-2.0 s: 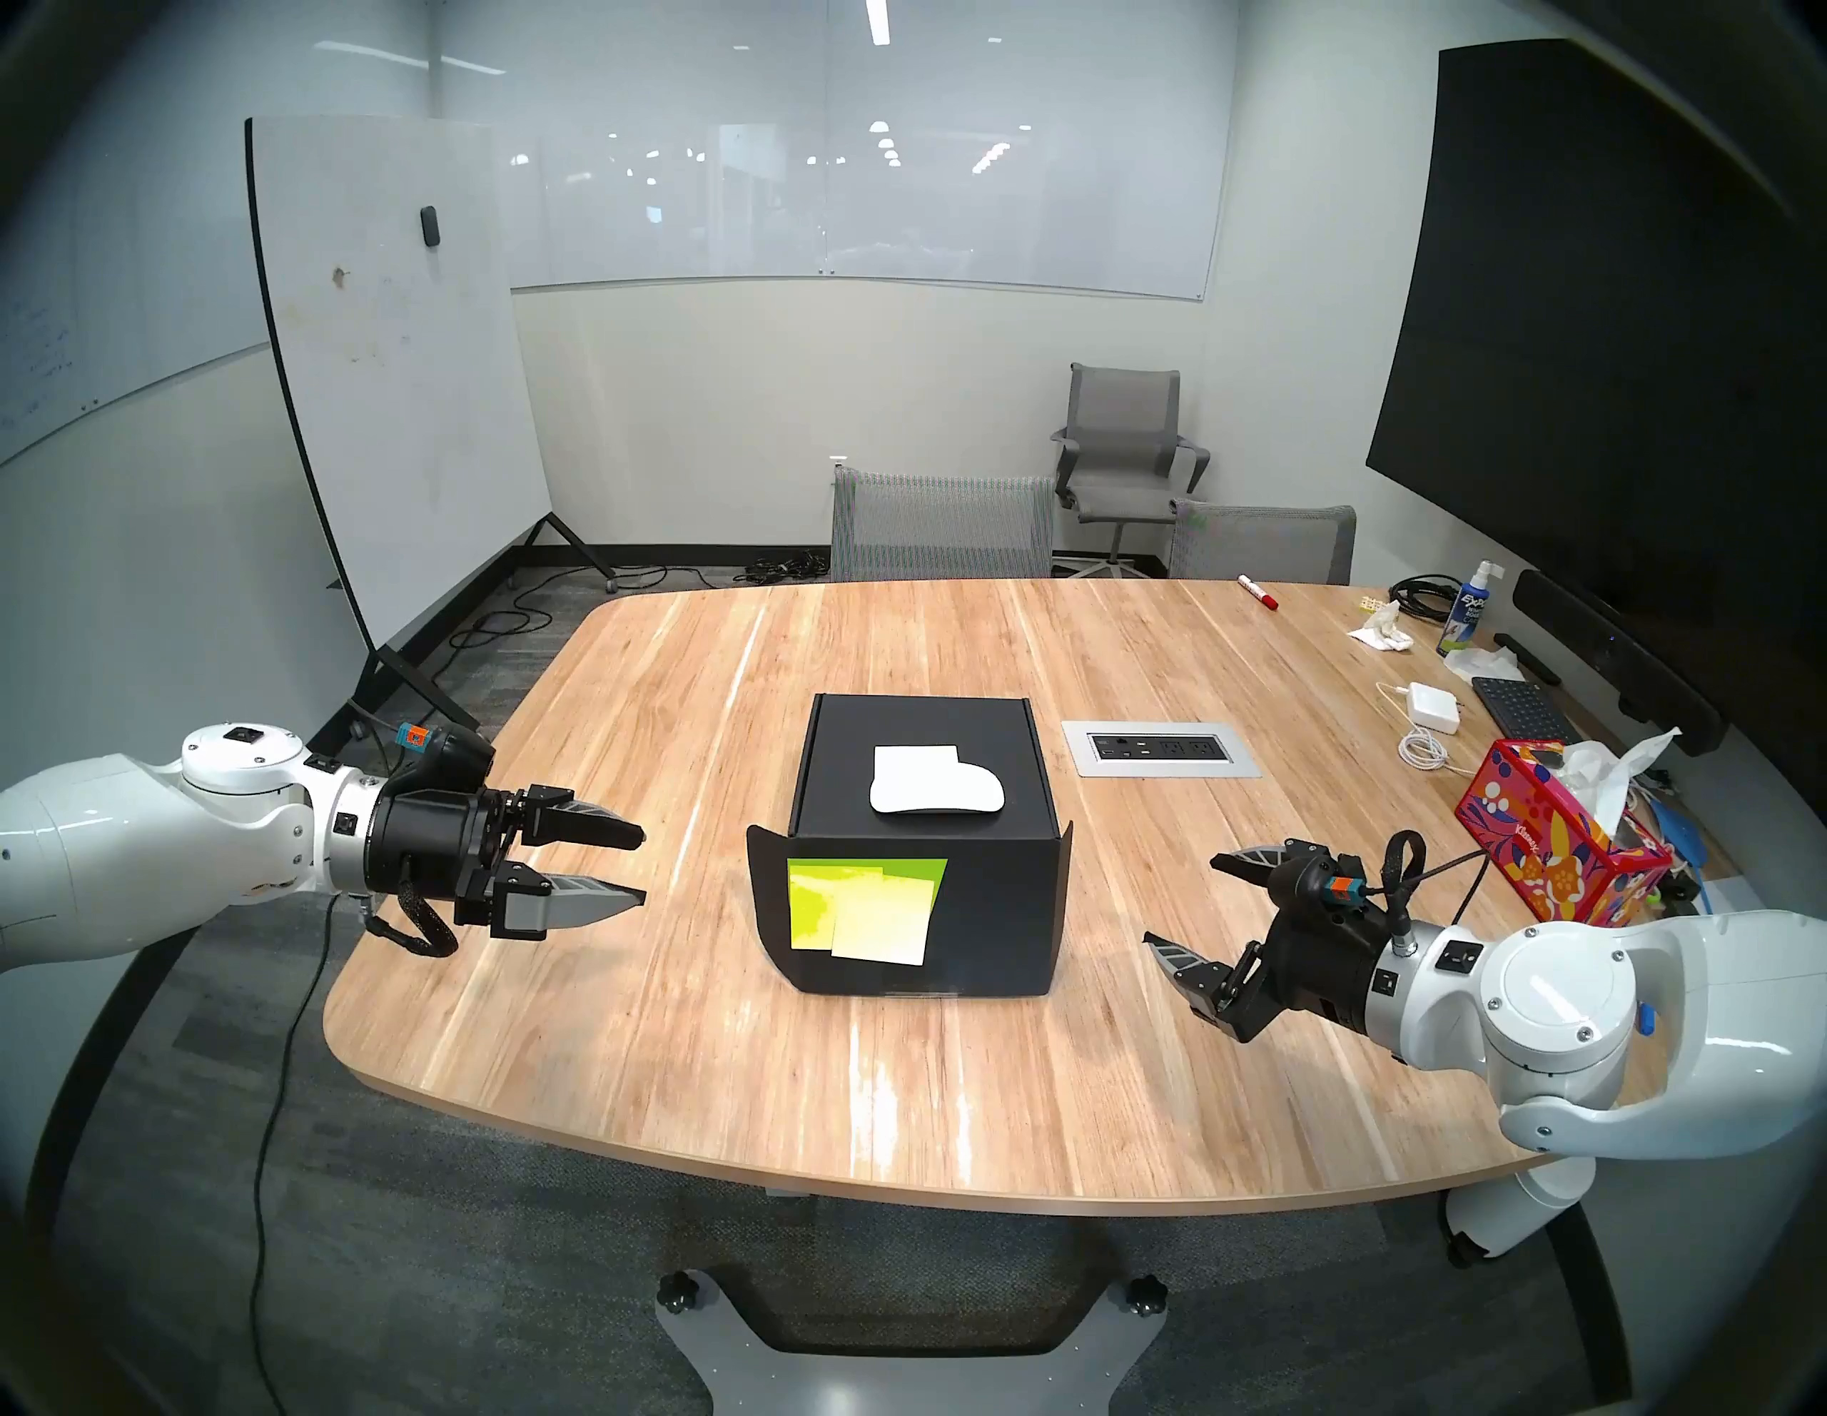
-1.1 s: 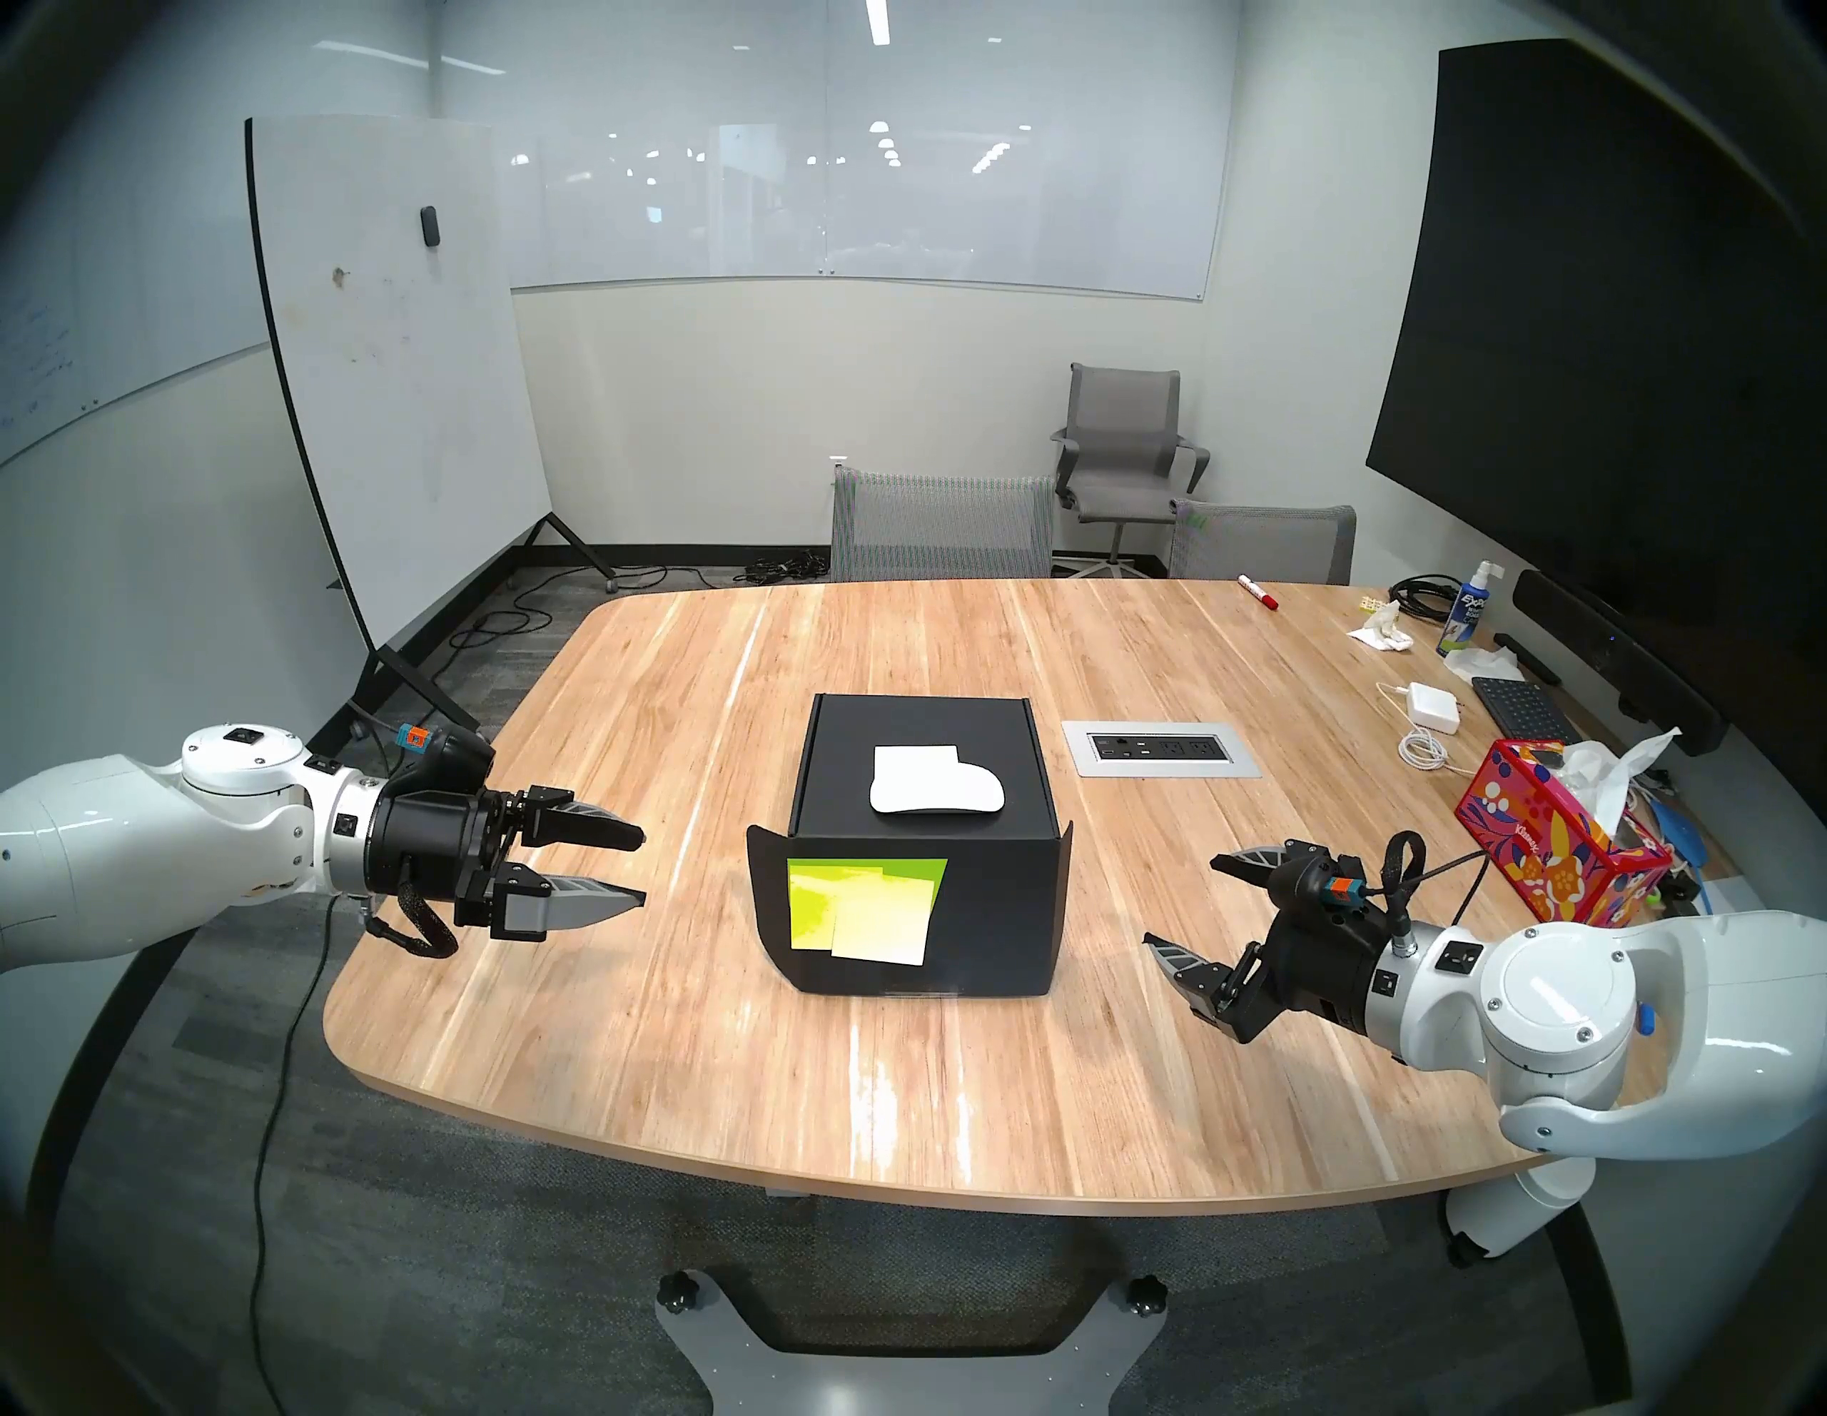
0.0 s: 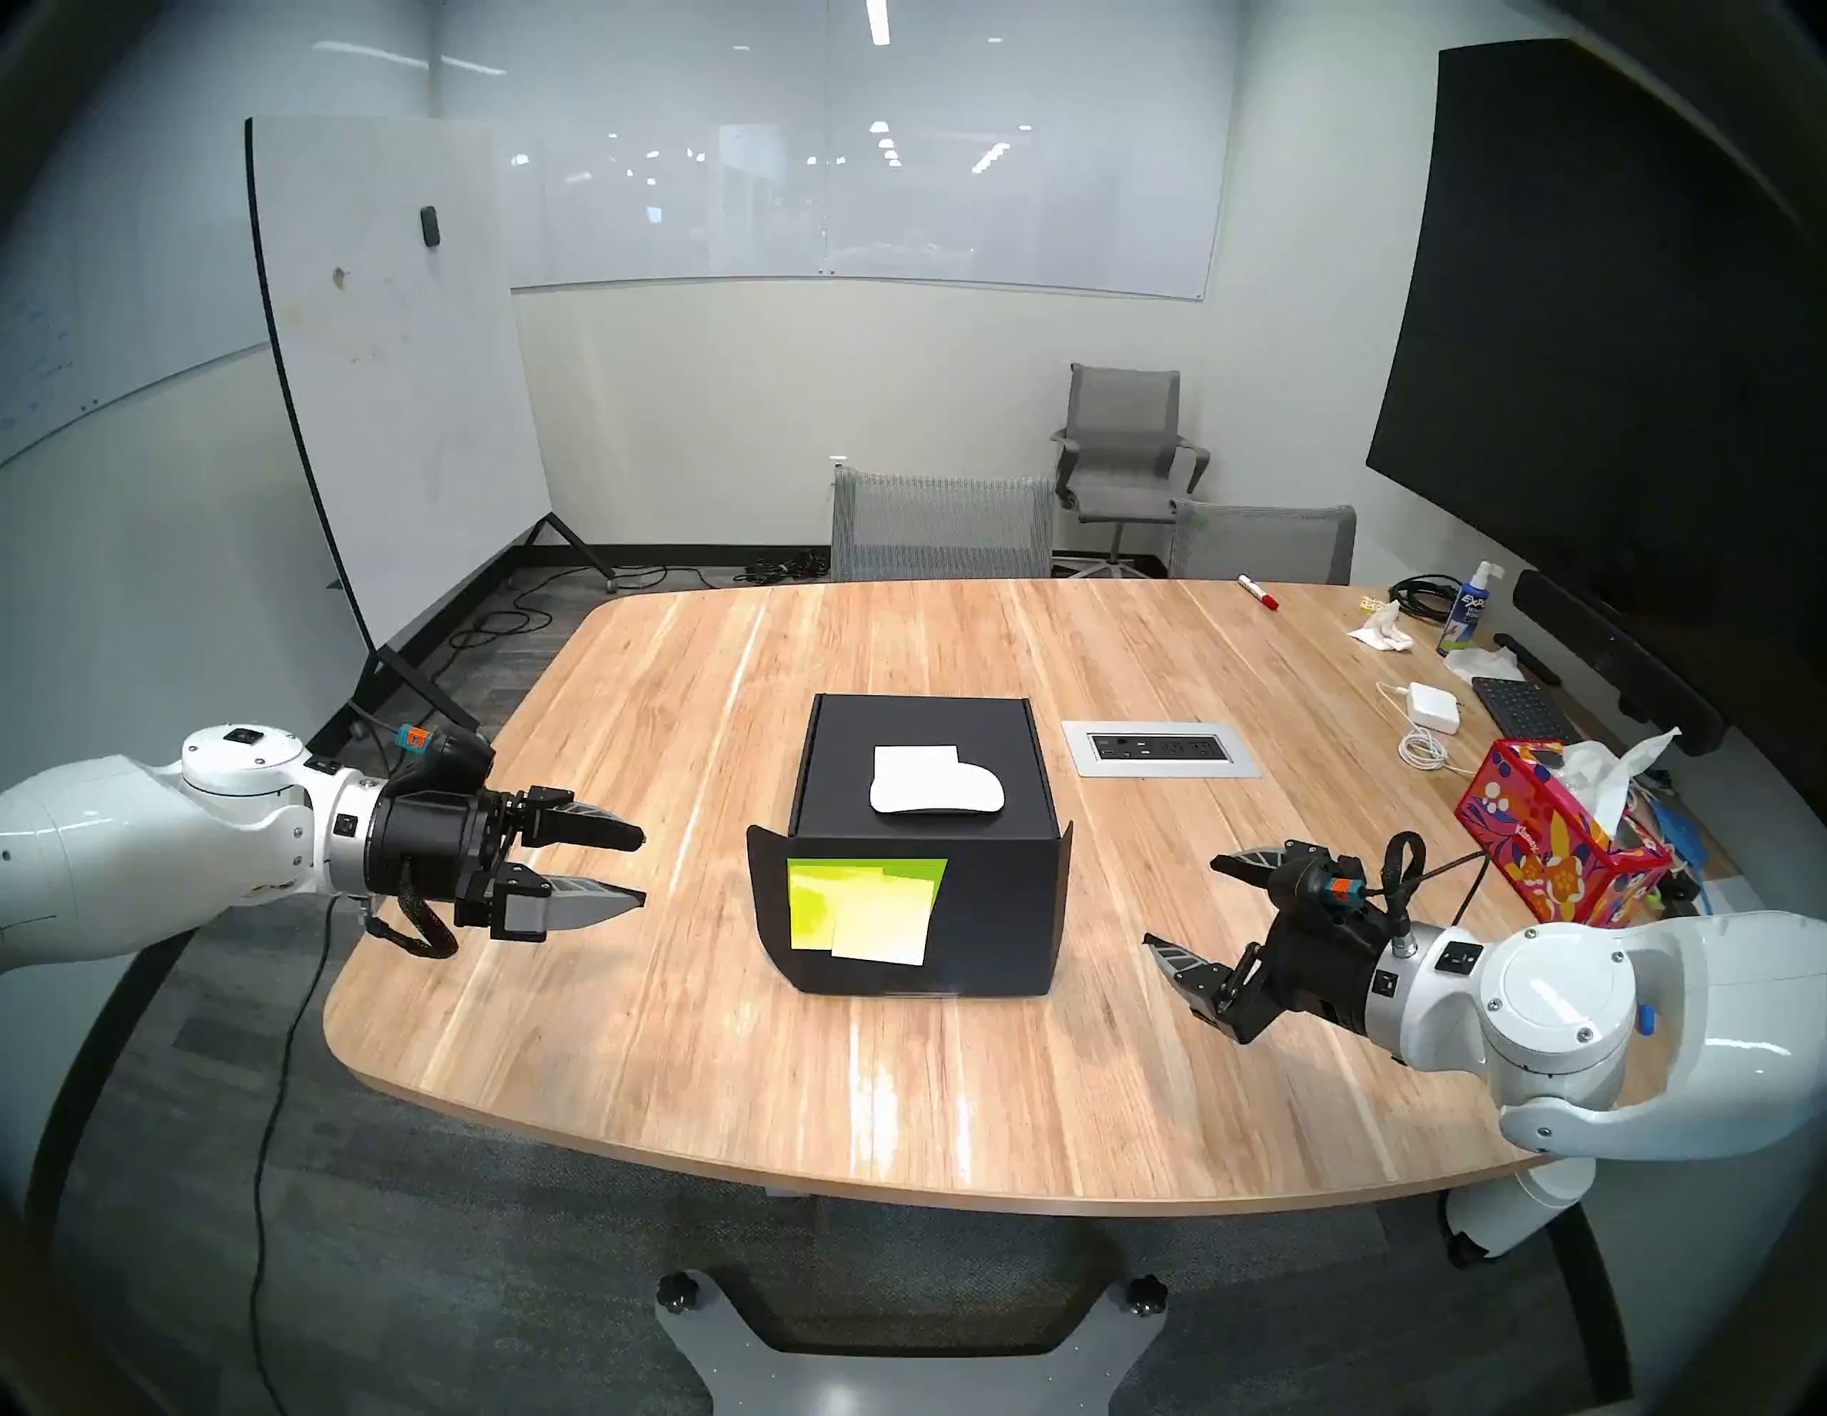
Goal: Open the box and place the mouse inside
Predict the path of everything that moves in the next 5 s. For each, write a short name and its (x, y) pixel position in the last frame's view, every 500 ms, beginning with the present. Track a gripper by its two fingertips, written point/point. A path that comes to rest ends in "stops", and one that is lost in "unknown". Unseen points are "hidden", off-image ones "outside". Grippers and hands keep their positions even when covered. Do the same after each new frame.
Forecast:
robot's right gripper: (1211, 867)/(1149, 937) (1211, 867)/(1149, 937) (1211, 867)/(1149, 937) (1211, 867)/(1149, 937) (1211, 867)/(1149, 937) (1211, 870)/(1151, 940) (1208, 860)/(1155, 935) (1200, 805)/(1149, 882) (1190, 770)/(1142, 845) (1183, 780)/(1150, 865) (1171, 768)/(1147, 856)

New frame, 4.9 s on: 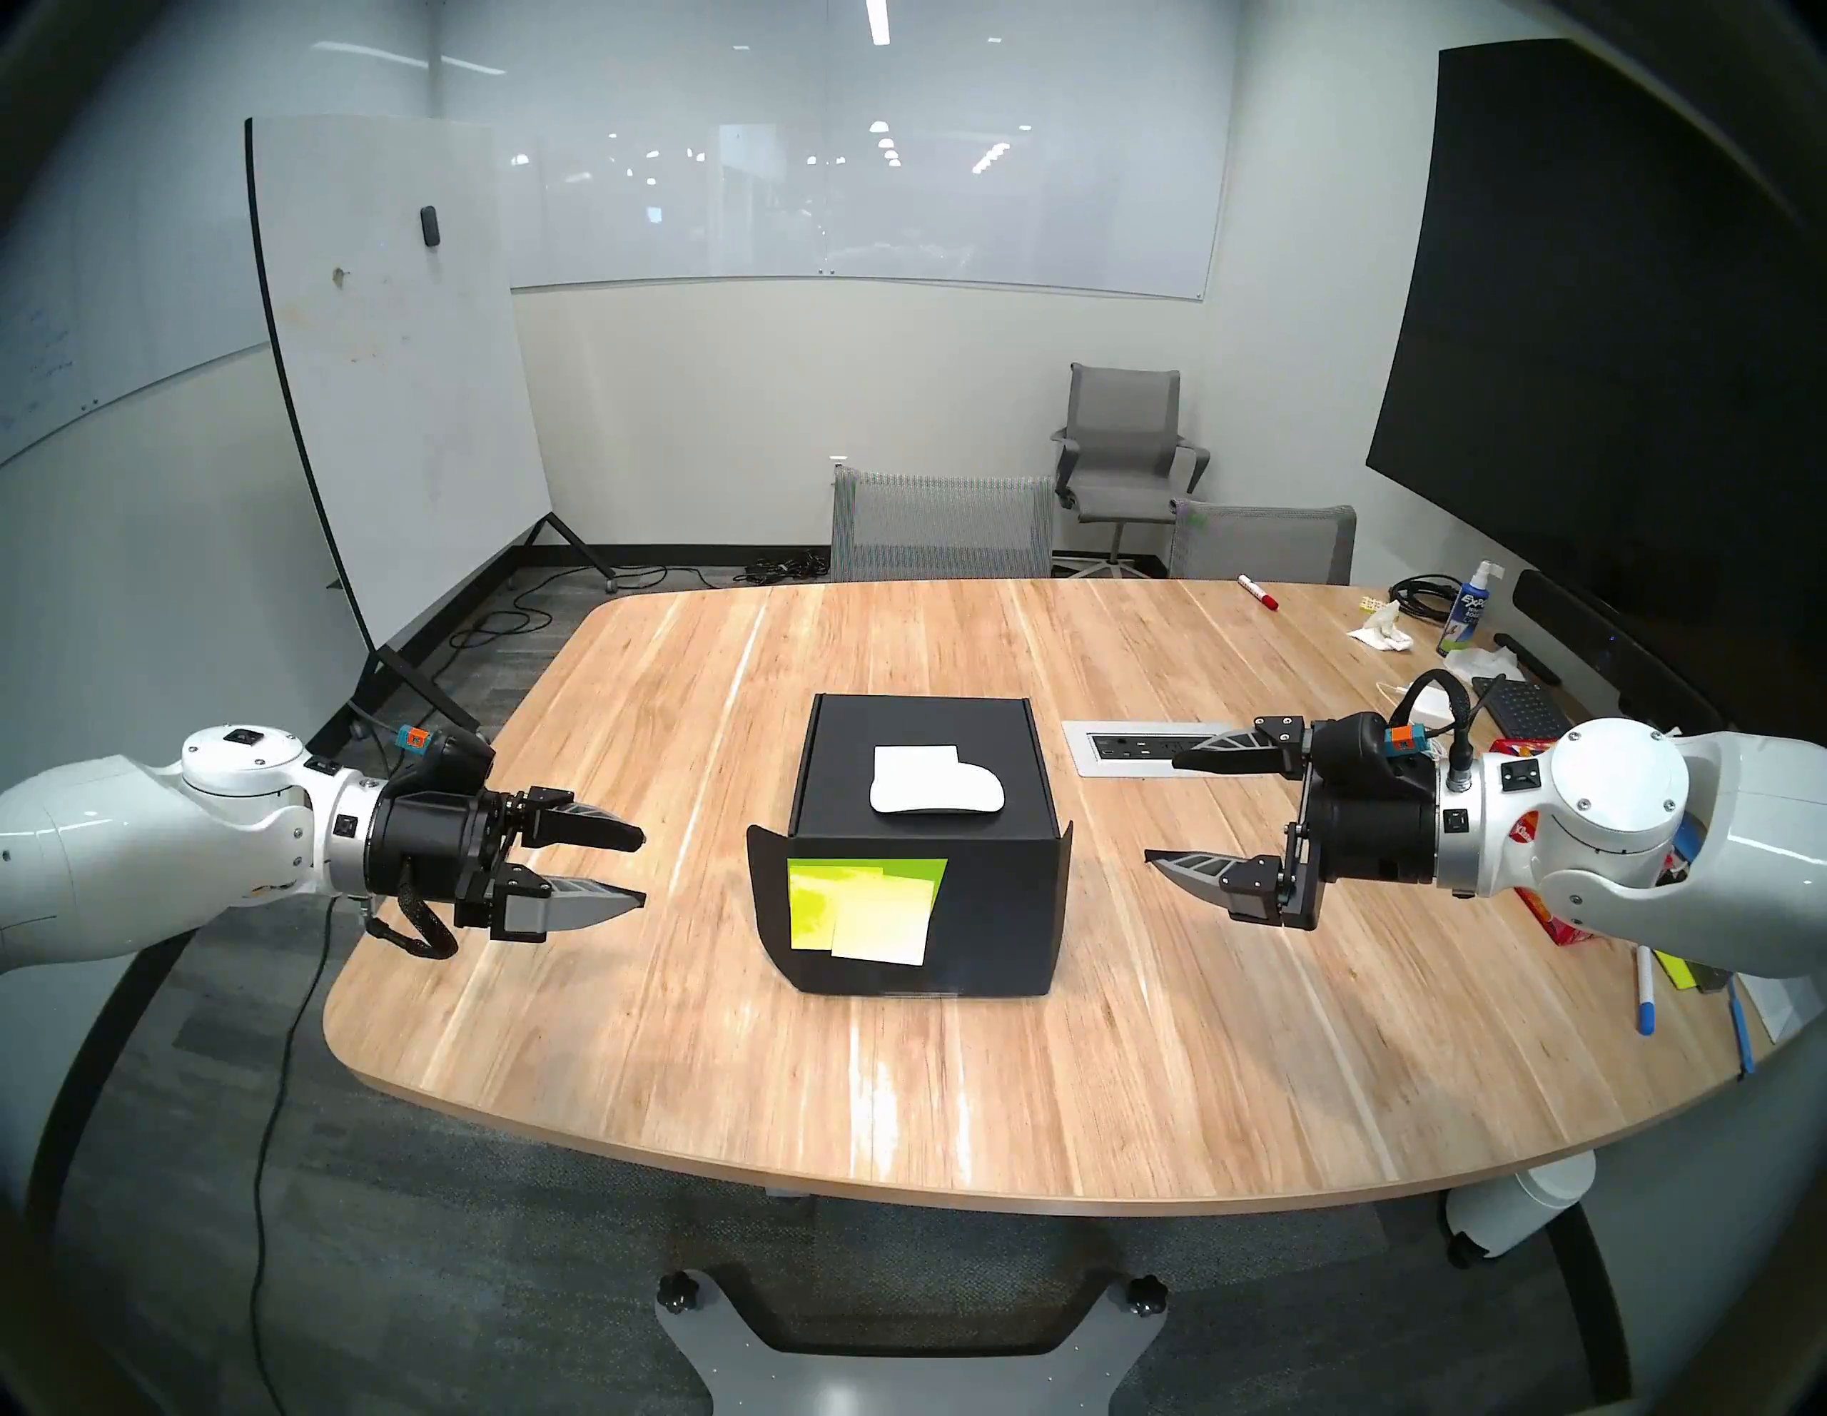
robot's right gripper: (1174, 768)/(1148, 855) (1166, 770)/(1142, 858) (1172, 753)/(1150, 840) (1159, 713)/(1143, 796) (1121, 690)/(1115, 767) (1076, 687)/(1081, 759) (1048, 702)/(1065, 767) (1029, 704)/(1044, 763) (1012, 710)/(1028, 766) (998, 719)/(1017, 771) (989, 733)/(1007, 783)

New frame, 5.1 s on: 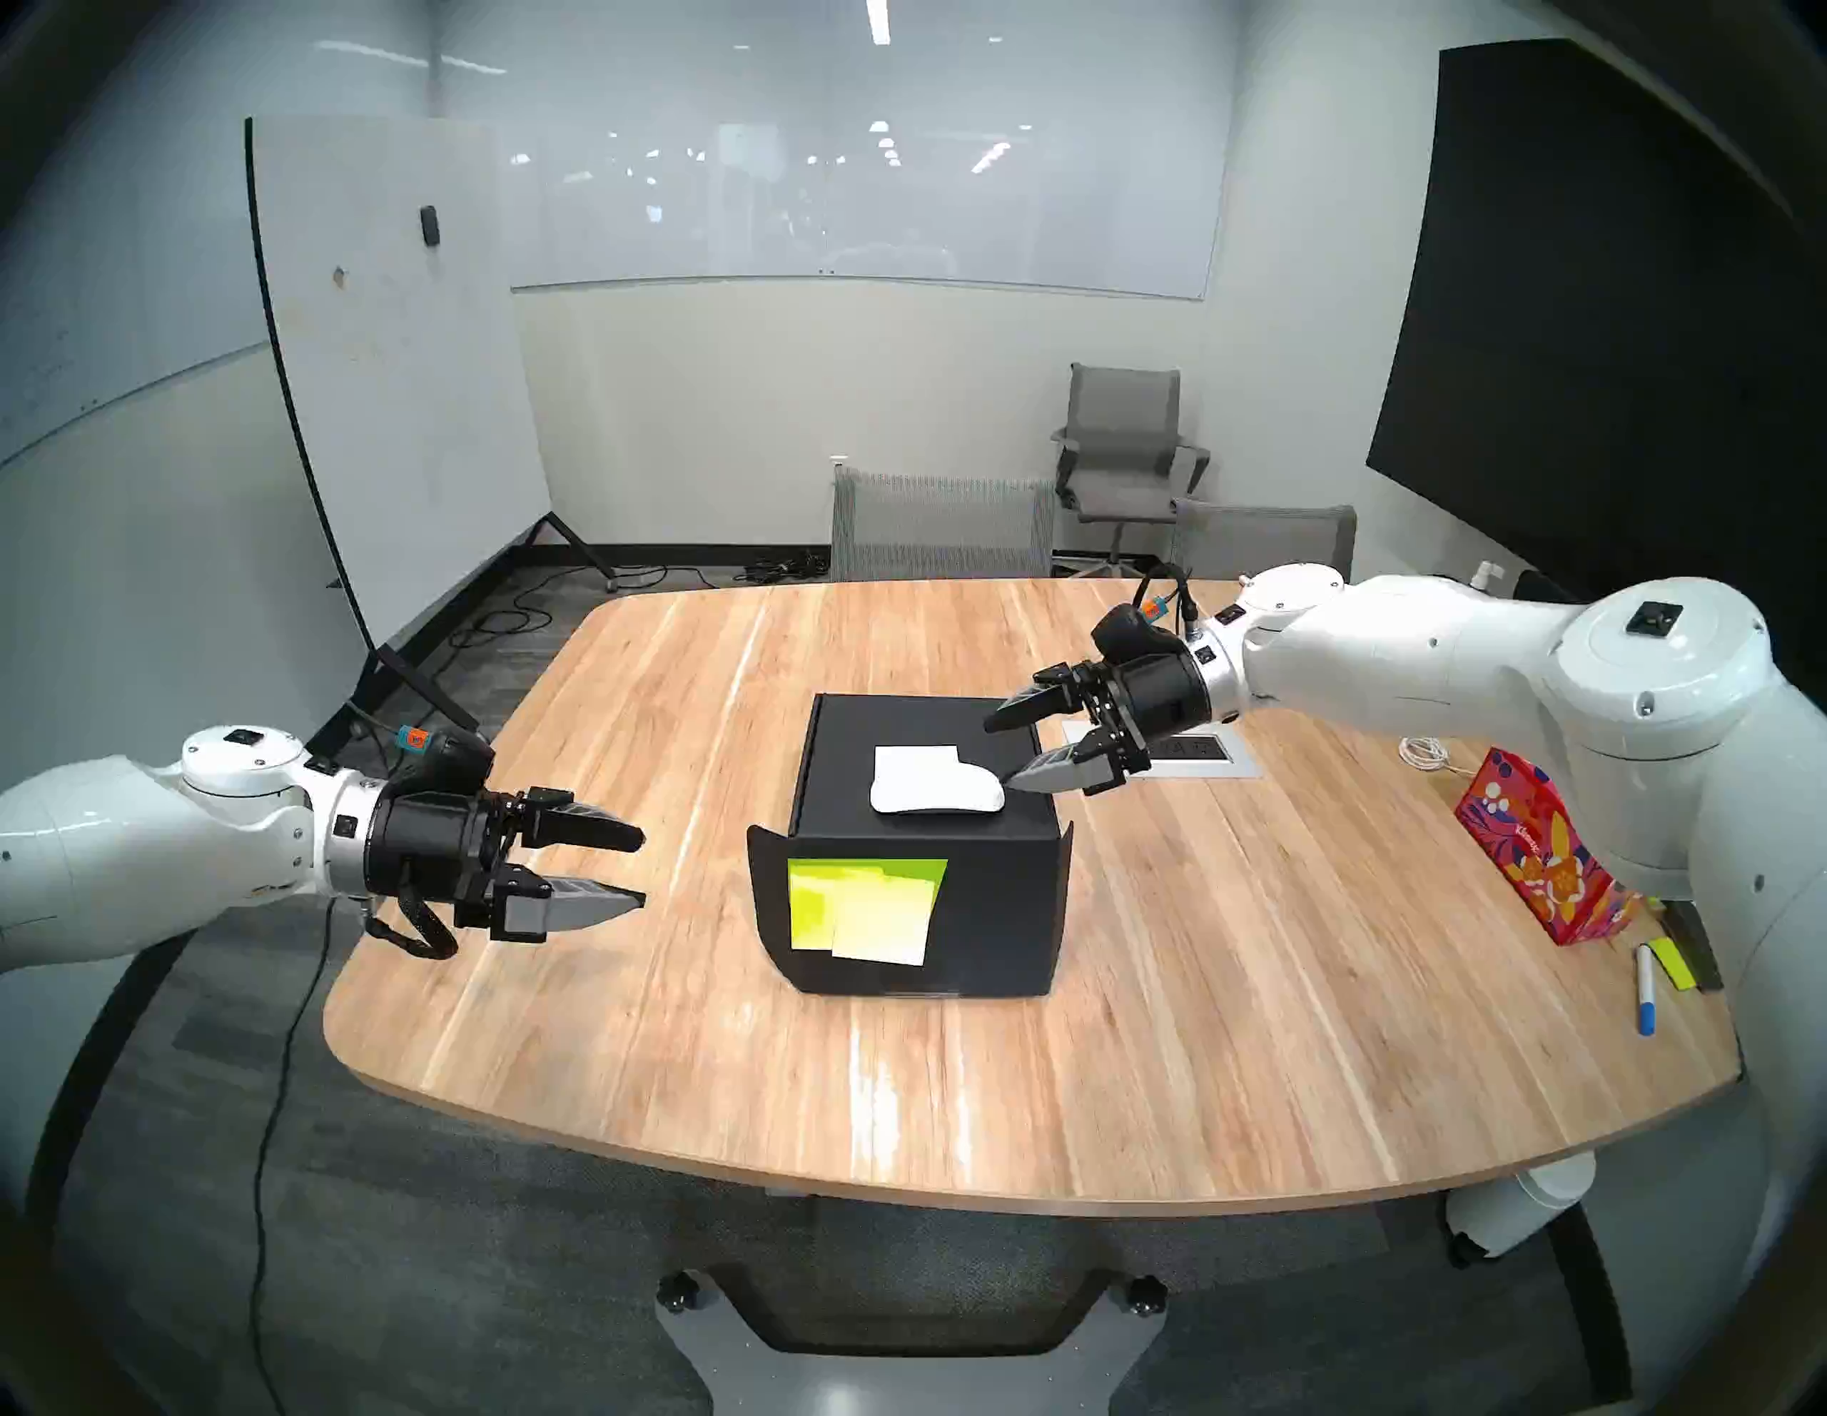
robot's right gripper: (987, 732)/(1004, 783) (977, 723)/(991, 775) (965, 720)/(979, 772) (957, 720)/(968, 769) (941, 733)/(953, 782) (939, 745)/(951, 794) (938, 756)/(951, 804) (937, 776)/(950, 824) (938, 780)/(950, 823) (941, 795)/(948, 819) (963, 787)/(974, 811)

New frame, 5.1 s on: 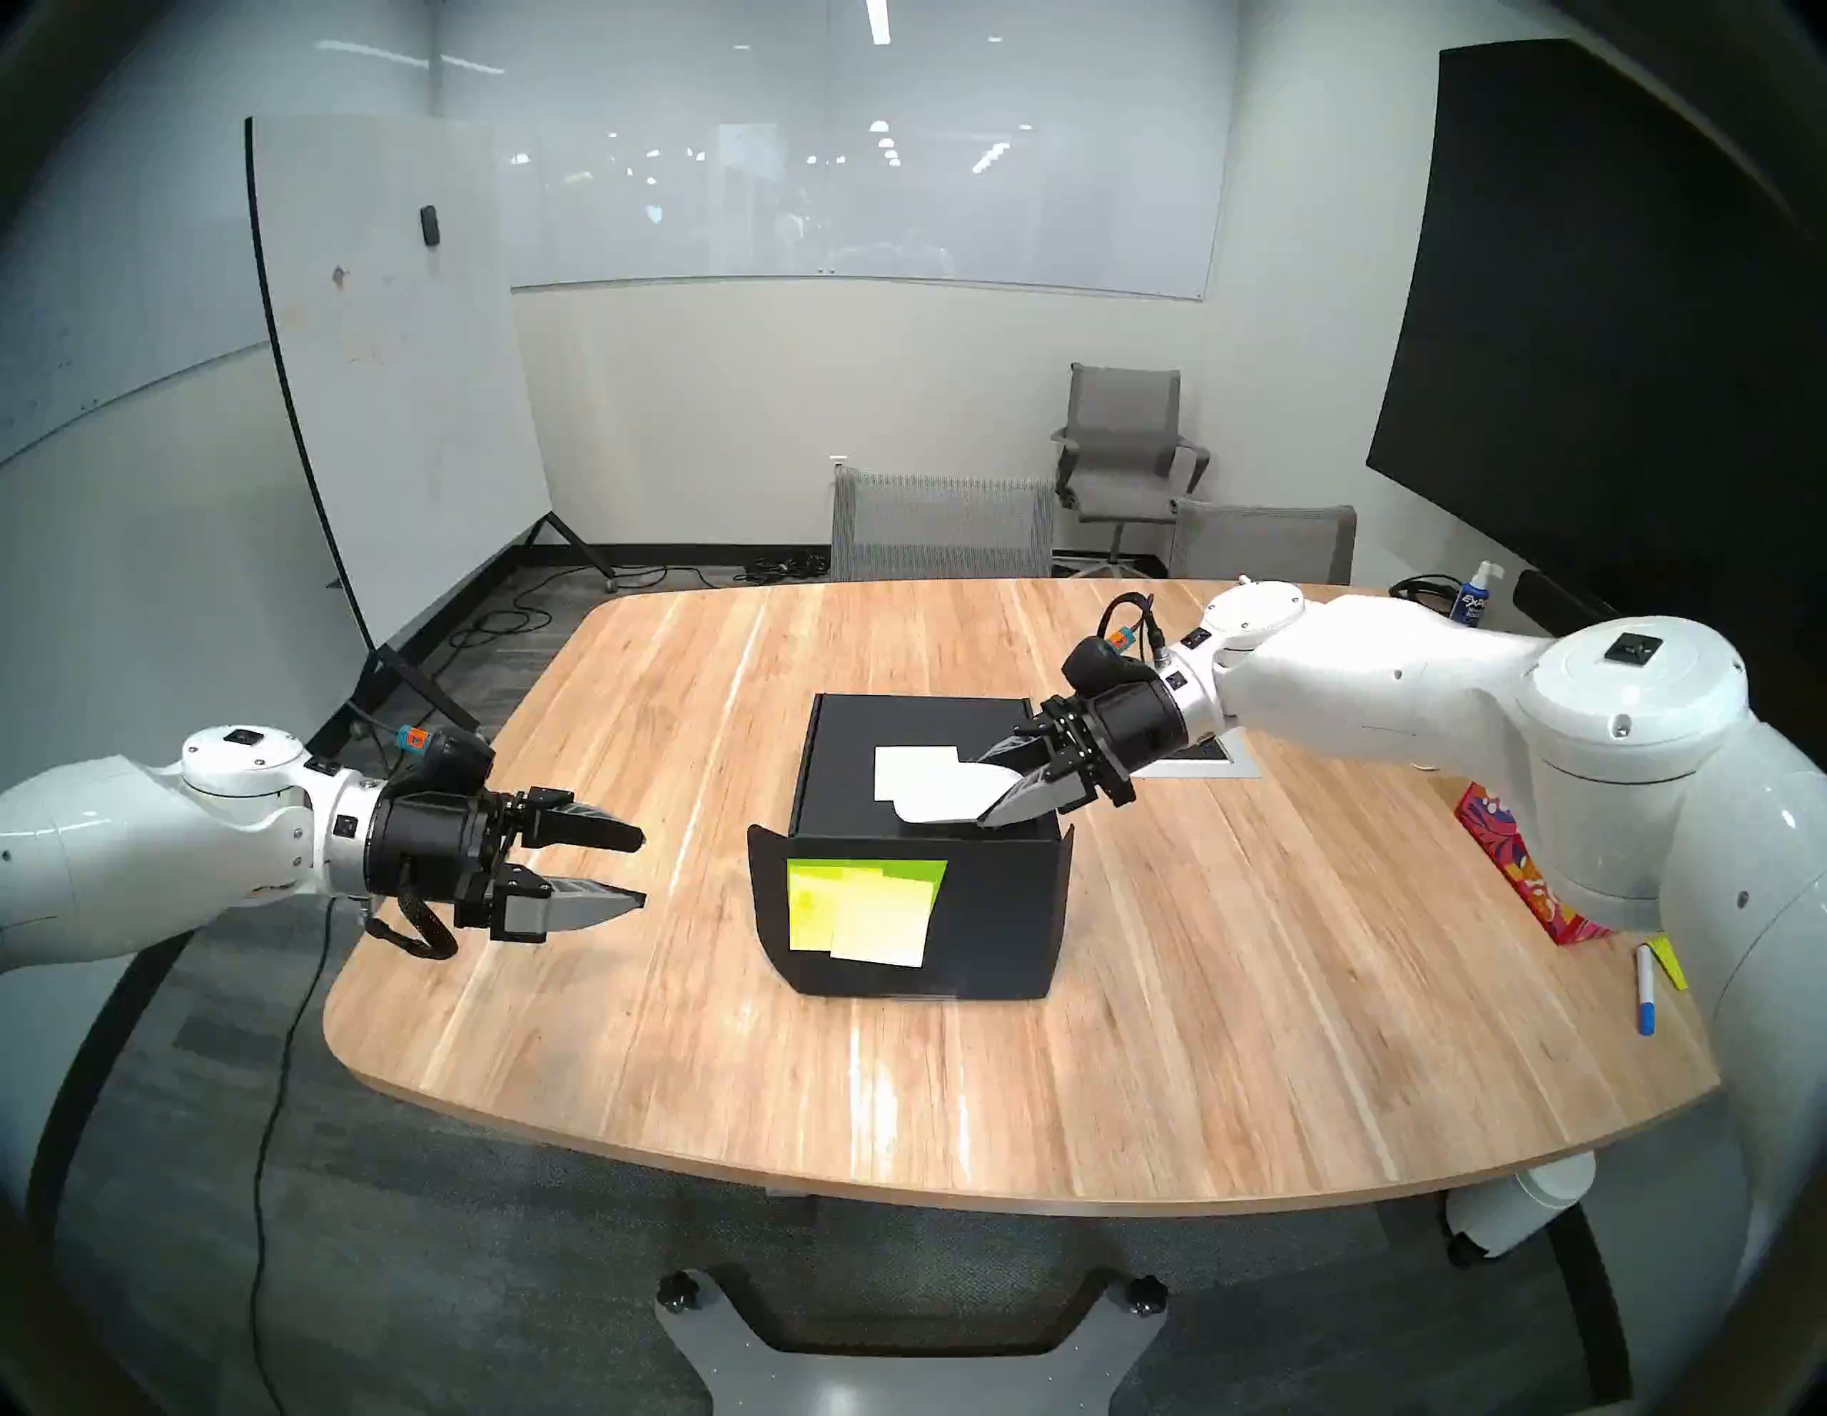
white computer mouse: (959, 794) (997, 809) (1035, 824) (1072, 840) (1108, 856) (1136, 879) (1163, 871) (1171, 877) (1168, 893) (1163, 911) (1156, 935)
robot's right gripper: (968, 789)/(979, 813) (1010, 803)/(1020, 826) (1044, 810)/(1052, 833) (1083, 843)/(1088, 866) (1119, 862)/(1120, 886) (1148, 887)/(1143, 912) (1180, 889)/(1169, 913) (1197, 865)/(1183, 888) (1192, 876)/(1190, 878) (1175, 896)/(1174, 898) (1169, 920)/(1168, 922)

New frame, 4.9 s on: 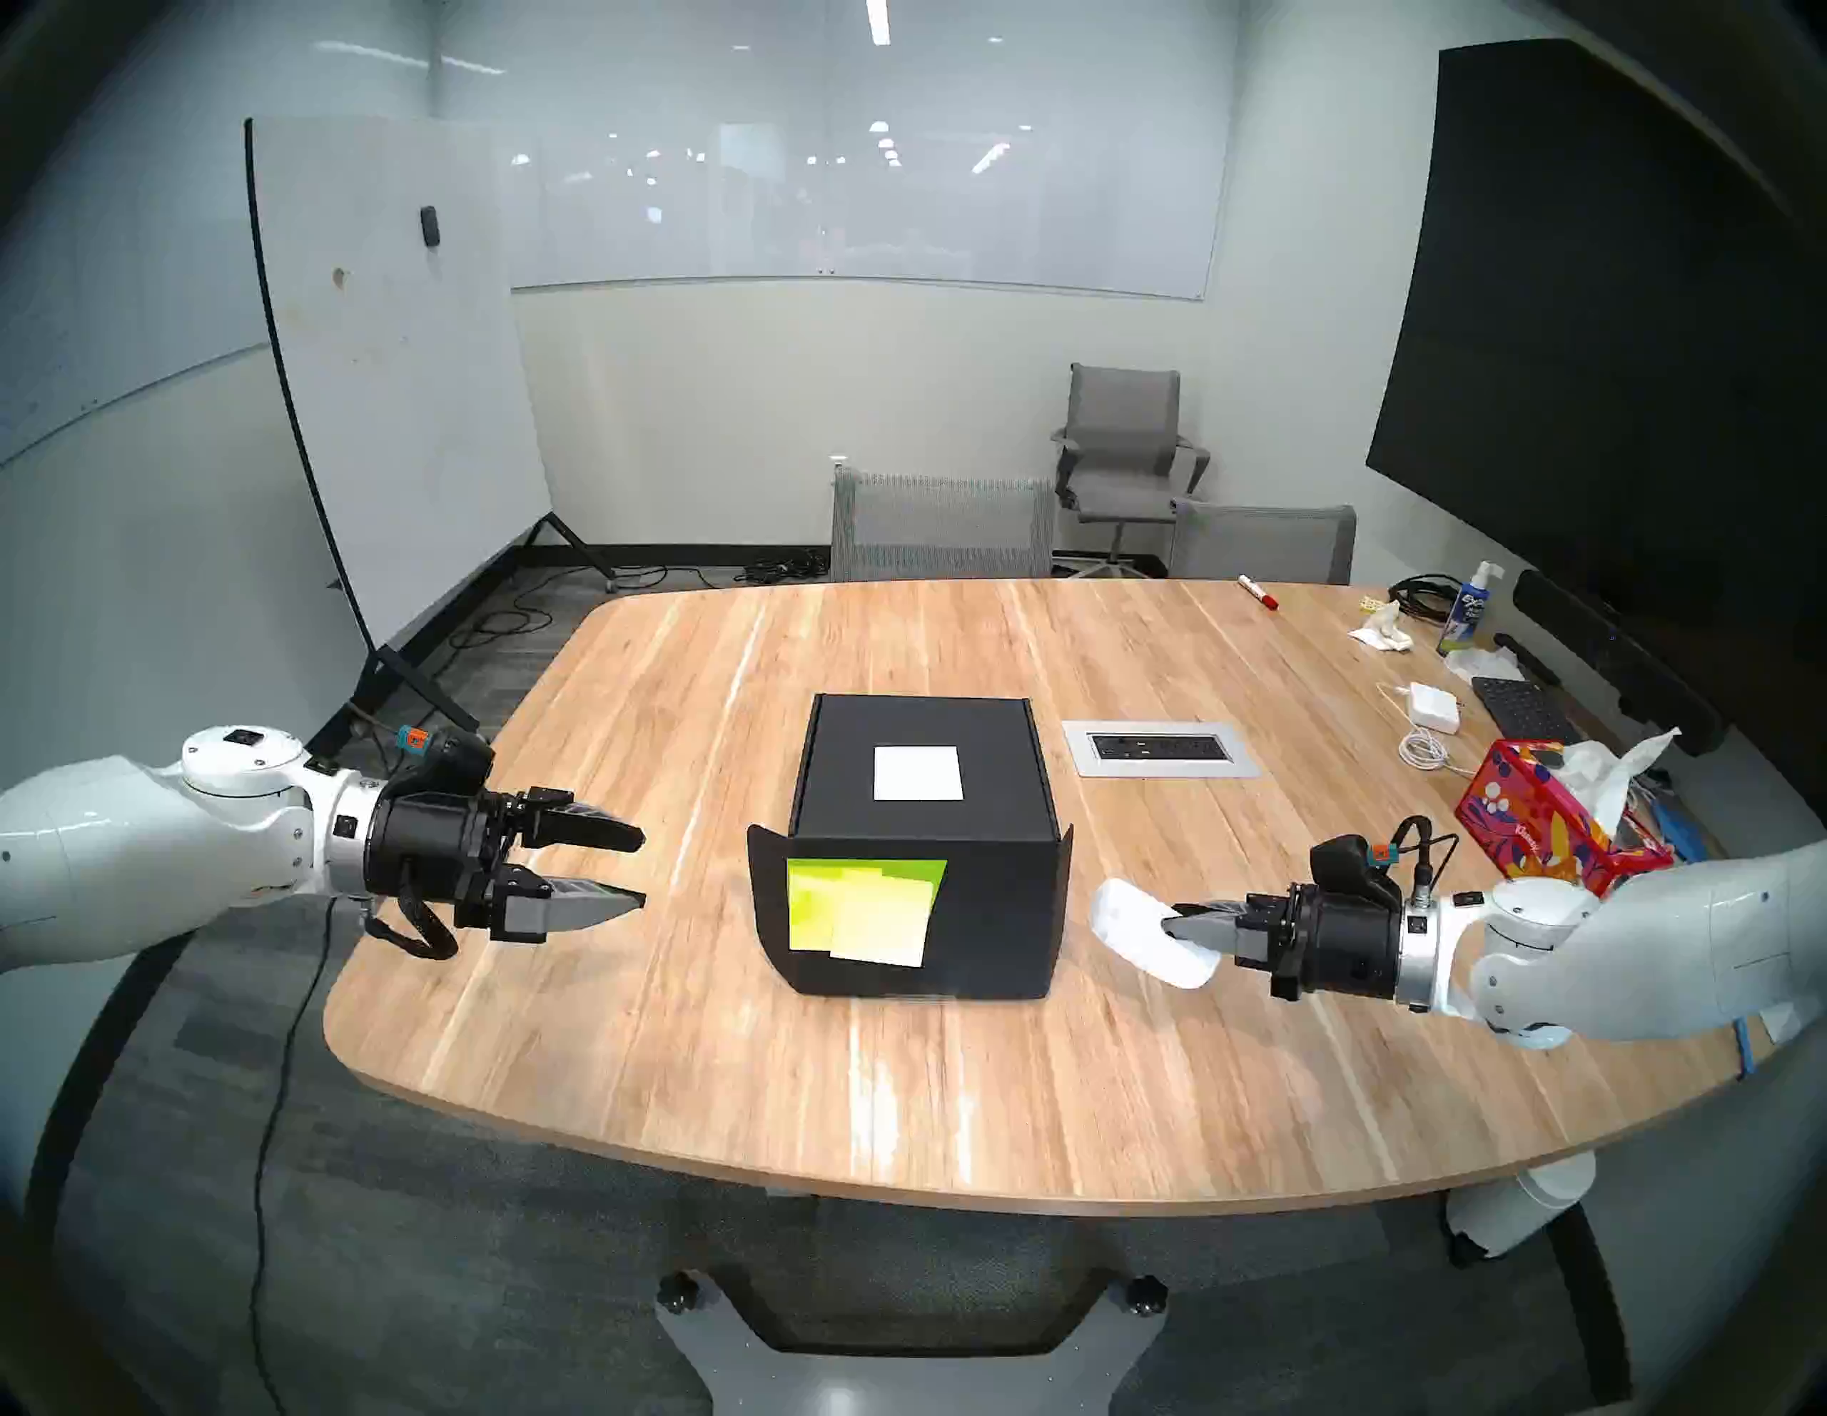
white computer mouse: (1156, 934) (1156, 942) (1160, 962) (1165, 975) (1163, 981) (1155, 987) (1153, 985) (1148, 985) (1148, 993) stops
robot's right gripper: (1170, 917)/(1168, 919) (1170, 925)/(1168, 927) (1172, 945)/(1171, 947) (1178, 959)/(1177, 961) (1176, 966)/(1174, 968) (1169, 973)/(1168, 975) (1166, 970)/(1165, 972) (1163, 967)/(1162, 969) (1162, 975)/(1161, 977) (1162, 975)/(1155, 982) (1178, 972)/(1149, 1001)

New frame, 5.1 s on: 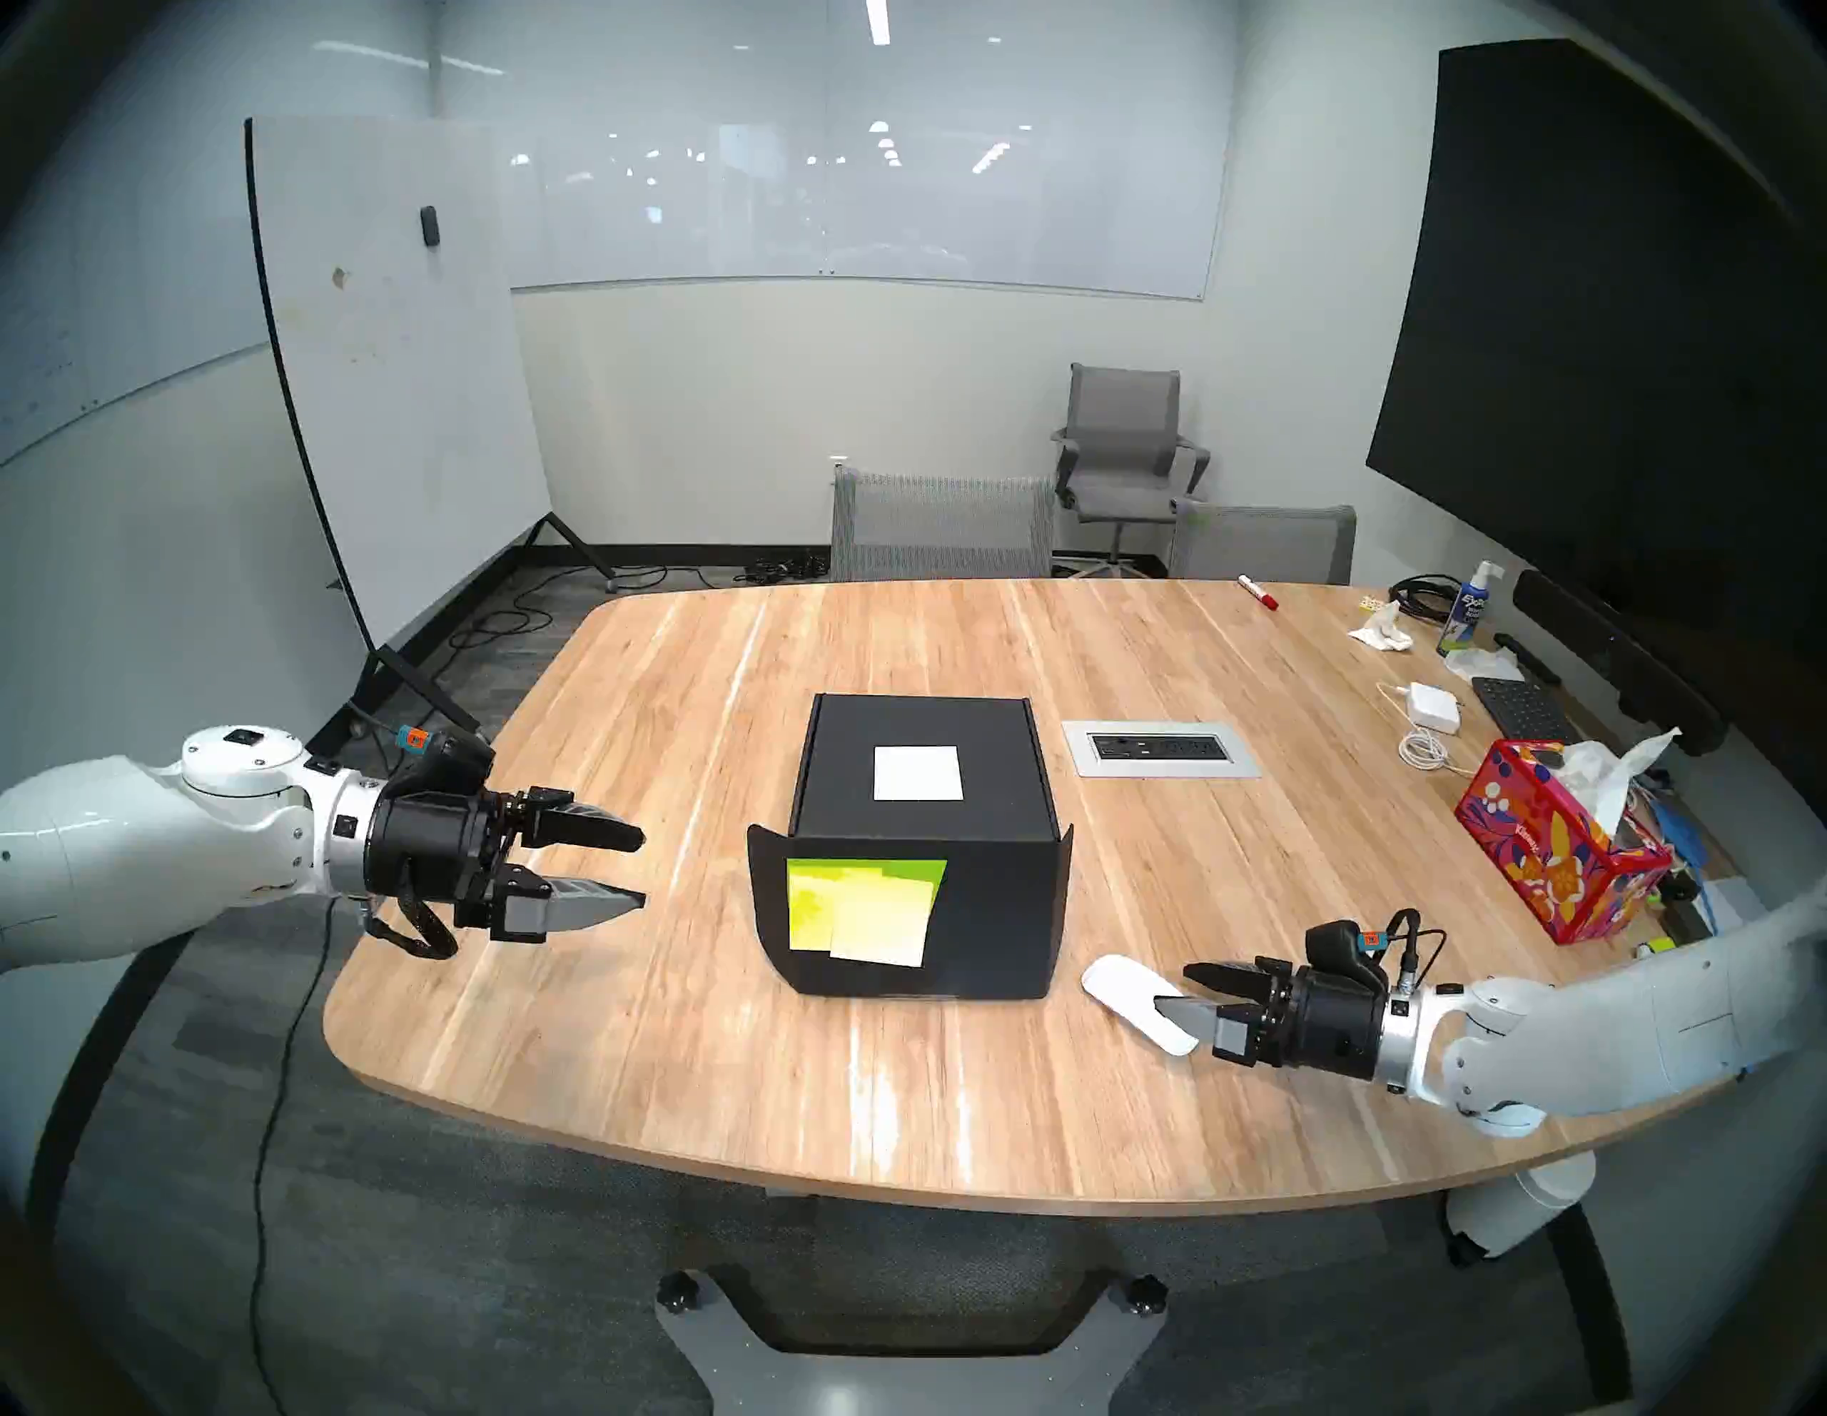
robot's right gripper: (1181, 972)/(1153, 1001) (1201, 953)/(1176, 984) (1216, 955)/(1190, 990) (1229, 943)/(1201, 984) (1231, 938)/(1202, 987) (1238, 918)/(1205, 971) stops

